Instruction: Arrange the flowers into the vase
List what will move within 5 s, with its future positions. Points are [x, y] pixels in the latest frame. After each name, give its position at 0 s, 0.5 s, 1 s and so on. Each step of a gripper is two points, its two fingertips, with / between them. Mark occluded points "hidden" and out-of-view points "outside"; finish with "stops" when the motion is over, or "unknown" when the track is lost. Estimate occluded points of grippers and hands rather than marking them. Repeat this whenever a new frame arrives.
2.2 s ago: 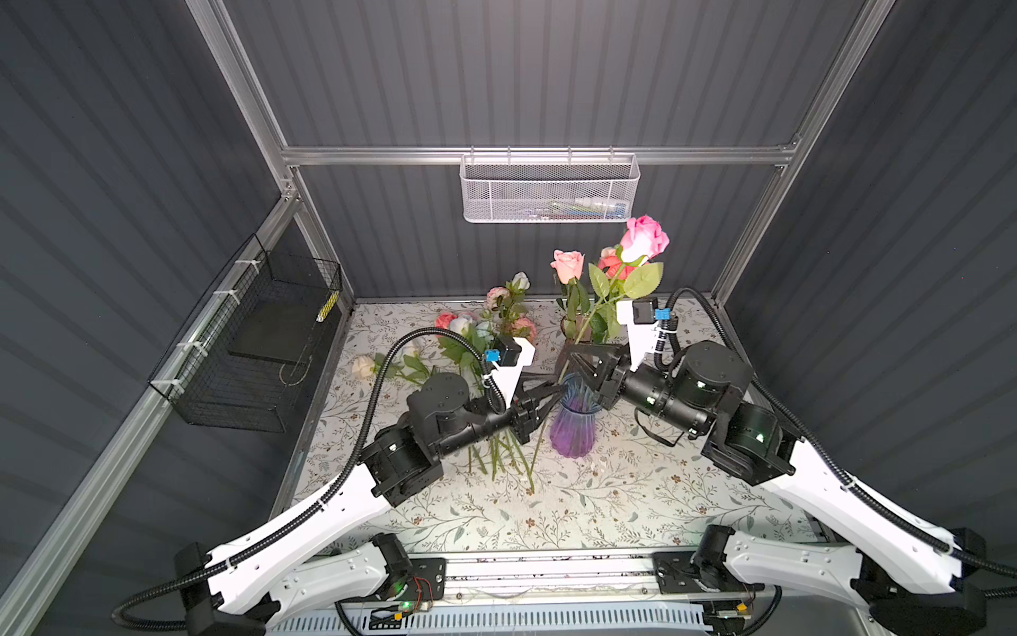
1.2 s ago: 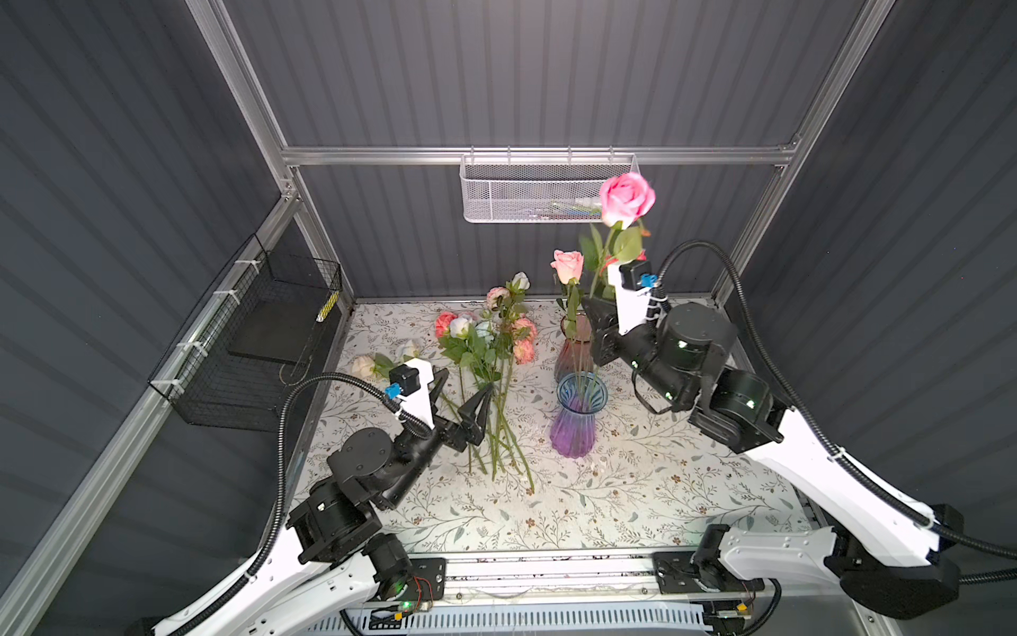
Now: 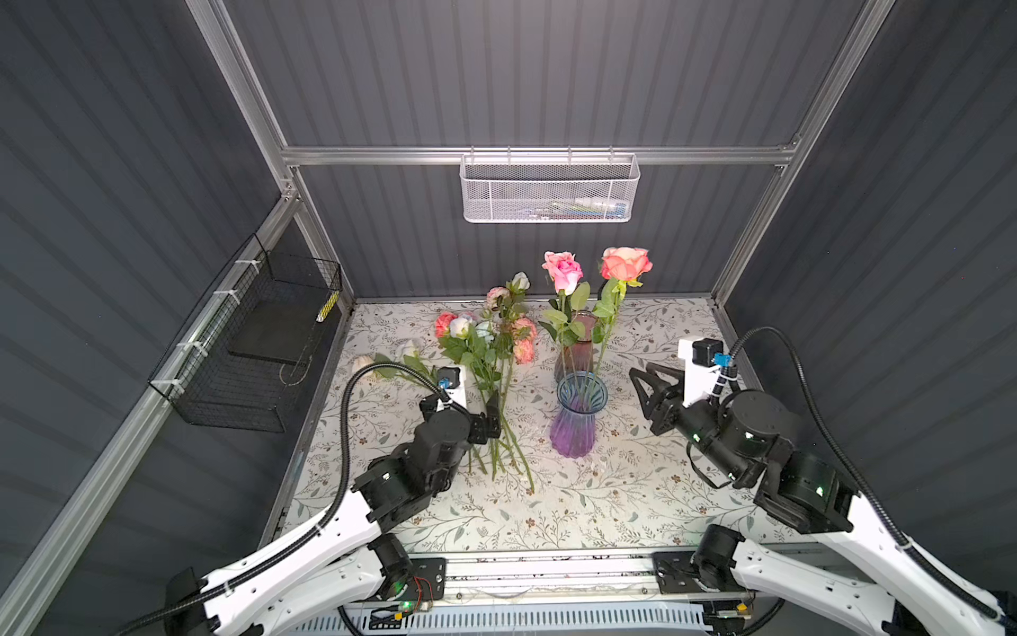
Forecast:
white rose: [440, 397] [440, 397] [440, 397] [440, 395] [438, 371] [450, 319] [515, 294] [539, 296] [540, 297] [577, 264] [611, 270]
robot's left gripper: [450, 389]/[495, 392] [463, 390]/[483, 386] [444, 396]/[459, 392] [448, 415]/[453, 413] [444, 396]/[446, 395] [450, 353]/[452, 353] [514, 354]/[517, 356] [535, 358]/[537, 360] [531, 361]/[533, 363] [484, 355]/[515, 374] [439, 379]/[473, 390]
robot's right gripper: [632, 370]/[647, 365] [644, 398]/[658, 400] [639, 408]/[652, 409] [639, 408]/[651, 409] [641, 406]/[654, 407] [644, 386]/[655, 386] [615, 356]/[627, 350] [555, 337]/[568, 328] [530, 331]/[530, 331] [554, 307]/[556, 307] [609, 292]/[611, 292]

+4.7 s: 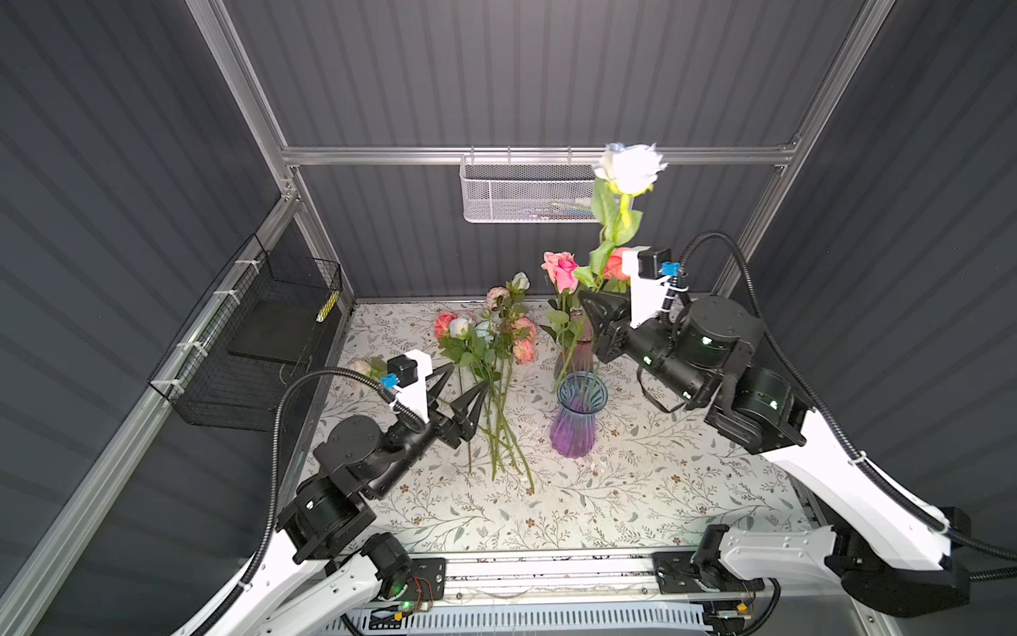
white rose: [609, 248] [612, 281] [594, 326] [586, 343] stops
coral rose: [461, 378] [461, 378] [461, 378] [461, 378] [461, 378] [461, 378] [461, 378] [461, 378] [438, 348] [460, 364] [461, 378]
pale pink rose: [459, 378] [459, 378] [459, 378] [459, 378] [459, 378] [459, 378] [459, 378] [457, 380] [436, 356] [454, 368] [459, 382]
robot's left gripper: [457, 365]/[490, 381] [439, 380]/[474, 391] [447, 380]/[482, 390] [455, 382]/[491, 390] [449, 395]/[479, 393] [451, 404]/[469, 401] [459, 400]/[468, 398] [460, 399]/[461, 399] [432, 374]/[434, 373] [444, 372]/[446, 372] [440, 408]/[455, 409]
robot's right gripper: [585, 293]/[586, 293] [599, 310]/[601, 309] [585, 335]/[597, 332] [615, 344]/[630, 340] [628, 364]/[643, 361] [640, 387]/[655, 384] [649, 398]/[664, 395] [649, 400]/[664, 397] [648, 400]/[663, 397] [639, 397]/[654, 394] [640, 397]/[655, 394]

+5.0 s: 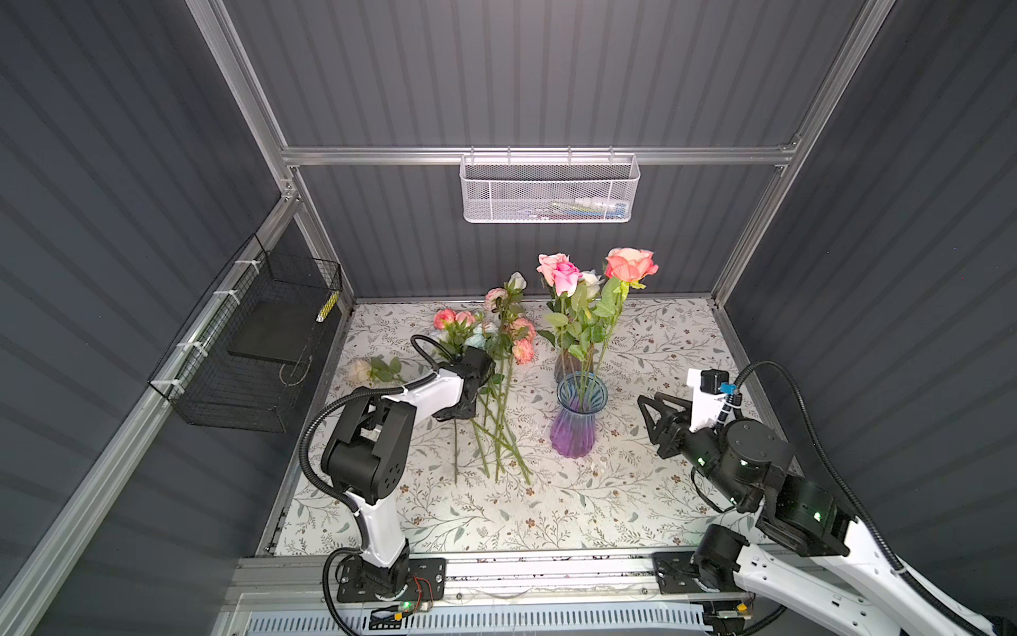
coral rose: [461, 378] [461, 378] [461, 378] [452, 347] [507, 320] [593, 295] [637, 277] [634, 272] [633, 271] [654, 252] [646, 256]
robot's left gripper: [439, 408]/[456, 409] [442, 386]/[457, 385] [464, 411]/[476, 410] [467, 393]/[469, 392] [462, 353]/[464, 353] [530, 358]/[532, 360] [580, 375]/[582, 377] [582, 373]/[584, 376] [581, 372]/[584, 374] [533, 358]/[573, 390] [467, 369]/[513, 388]
robot's right gripper: [641, 397]/[655, 394] [642, 397]/[656, 394] [640, 397]/[655, 394] [641, 396]/[655, 393] [641, 391]/[656, 387] [624, 363]/[638, 357] [614, 355]/[624, 347] [596, 345]/[603, 340] [590, 338]/[592, 337] [598, 325]/[599, 325] [616, 312]/[617, 312]

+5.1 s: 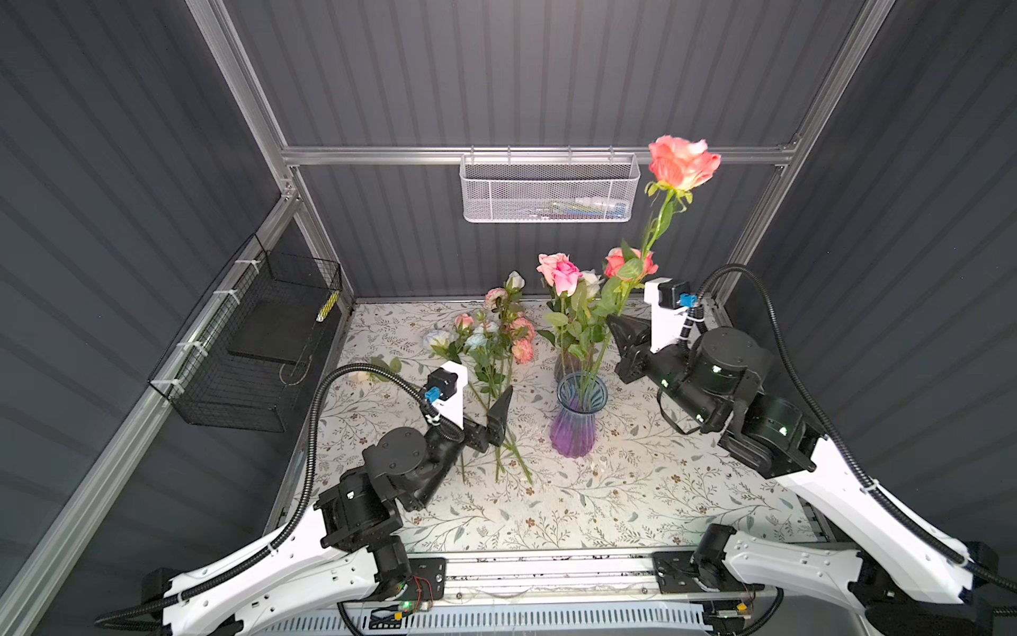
coral rose: [642, 259] [624, 297] [605, 334] stops
pale pink rose: [461, 386] [461, 386] [461, 386] [461, 386] [461, 386] [461, 386] [447, 358] [438, 315] [466, 297] [518, 305] [571, 313]
robot's left gripper: [466, 370]/[512, 389] [467, 375]/[513, 393] [469, 376]/[517, 393] [466, 382]/[512, 394] [437, 388]/[458, 385] [451, 399]/[461, 398] [452, 384]/[454, 384] [434, 358]/[436, 357] [493, 345]/[495, 346] [563, 378]/[565, 379] [570, 377]/[572, 379]
robot's right gripper: [612, 317]/[613, 317] [588, 355]/[594, 354] [595, 362]/[603, 360] [617, 368]/[628, 365] [628, 383]/[640, 380] [637, 392]/[650, 390] [638, 394]/[651, 391] [637, 385]/[650, 382] [615, 363]/[628, 357] [586, 350]/[598, 341] [569, 351]/[572, 348]

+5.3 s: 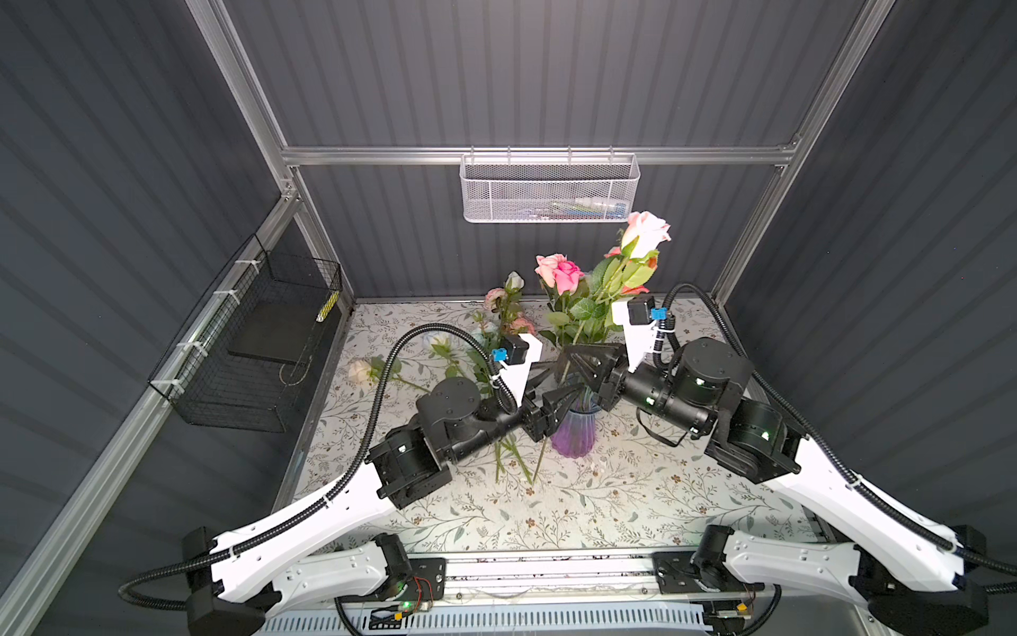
bright pink rose: [570, 339] [570, 339] [570, 339] [570, 339] [570, 339] [570, 339] [570, 339] [570, 339] [574, 334] [588, 330] [615, 302]
white rose: [586, 343] [586, 343] [586, 343] [586, 343] [586, 343] [586, 343] [586, 343] [586, 343] [590, 340] [603, 336] [630, 311]
coral rose: [605, 334] [605, 334] [605, 334] [605, 334] [604, 334] [604, 334] [604, 334] [604, 334] [609, 335] [620, 334] [651, 311]
pale pink rose: [602, 318] [602, 307] [602, 297] [585, 339] [585, 346] [585, 345] [585, 345] [585, 345] [590, 342] [600, 344] [627, 321]
peach rose: [563, 331] [563, 331] [563, 331] [563, 331] [563, 331] [563, 331] [563, 331] [563, 331] [568, 327] [583, 325] [612, 299]
coral rose: [609, 328] [609, 328] [609, 328] [609, 328] [609, 328] [609, 328] [609, 328] [609, 328] [615, 330] [628, 328] [657, 307]
blue and purple glass vase: [577, 415] [577, 415] [577, 415] [577, 415] [577, 415] [577, 415] [577, 415] [577, 415] [576, 414] [591, 411] [611, 381]
robot's left gripper: [558, 365]/[582, 386] [481, 353]/[522, 379] [478, 363]/[520, 386] [475, 366]/[518, 388] [474, 375]/[519, 394] [423, 419]/[469, 408] [413, 430]/[457, 413] [409, 437]/[452, 419] stops
robot's right gripper: [569, 348]/[570, 347] [629, 307]/[631, 306] [606, 291]/[609, 290] [575, 336]/[592, 329] [604, 351]/[625, 343] [651, 370]/[676, 370] [623, 380]/[640, 383] [593, 382]/[602, 385] [592, 387]/[595, 388] [605, 387]/[608, 388] [652, 367]/[655, 368]

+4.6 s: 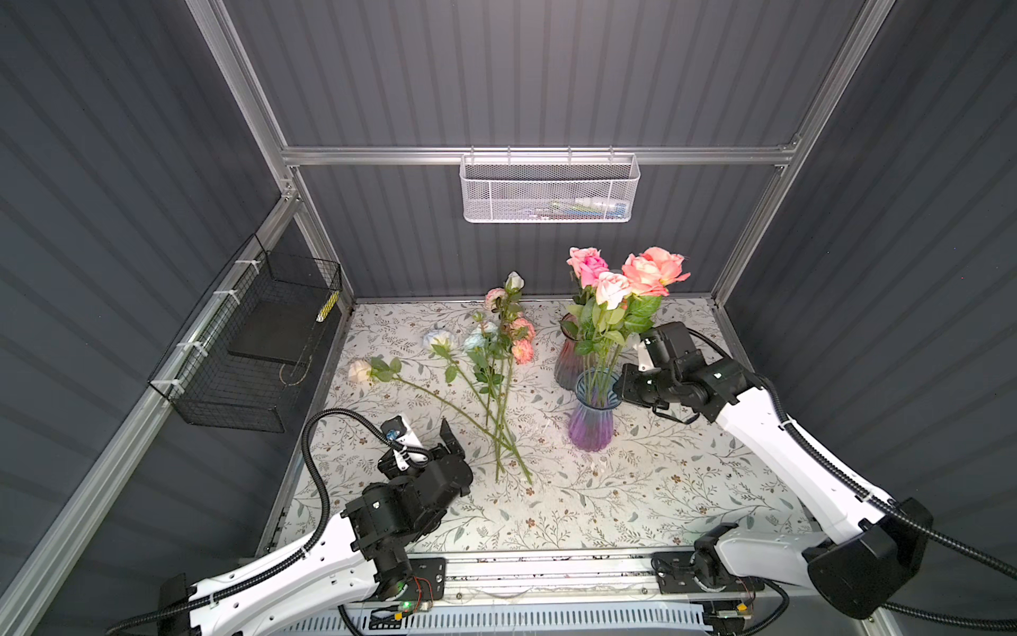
bright pink rose: [591, 329] [621, 295] [651, 261] stops
white rose: [605, 335] [636, 304] [666, 273] stops
coral rose: [623, 334] [658, 305] [693, 277] stops
pale pink rose: [602, 345] [633, 316] [664, 286] [661, 275] stops
peach rose: [586, 324] [618, 293] [650, 261] stops
coral rose: [631, 328] [663, 302] [696, 277] stops
blue and purple glass vase: [594, 410] [615, 374] [636, 337] stops
red and grey glass vase: [578, 350] [578, 350] [578, 350] [578, 350] [578, 350] [578, 350] [578, 350] [578, 350] [577, 352] [578, 361] [580, 377]
robot's left gripper: [402, 440]/[445, 422] [401, 435]/[446, 418] [401, 428]/[447, 412] [401, 428]/[448, 412] [404, 428]/[450, 413] [412, 428]/[458, 413] [413, 429]/[457, 413] [414, 429]/[459, 414] [411, 430]/[456, 415] [411, 430]/[456, 416] [424, 419]/[471, 409]
robot's right gripper: [613, 384]/[616, 385] [661, 360]/[664, 361] [659, 314]/[662, 315] [658, 309]/[663, 313] [670, 307]/[683, 316] [640, 337]/[657, 345] [601, 317]/[618, 324] [596, 325]/[601, 328] [595, 326]/[597, 327] [595, 335]/[598, 337] [599, 359]/[602, 360]

